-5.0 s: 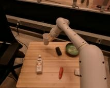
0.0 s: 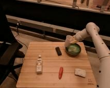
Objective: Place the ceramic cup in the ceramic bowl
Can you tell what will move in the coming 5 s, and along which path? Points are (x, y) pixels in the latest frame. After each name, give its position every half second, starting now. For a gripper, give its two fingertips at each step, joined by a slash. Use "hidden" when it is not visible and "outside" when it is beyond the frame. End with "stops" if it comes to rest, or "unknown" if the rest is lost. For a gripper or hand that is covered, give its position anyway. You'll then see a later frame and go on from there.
white ceramic cup: (68, 41) (68, 41) (69, 41) (69, 42) (69, 42) (69, 42) (70, 42) (70, 42) (70, 42) stops
robot's right gripper: (71, 43)/(71, 42) (72, 43)/(72, 42) (72, 43)/(72, 43) (73, 43)/(73, 43) stops

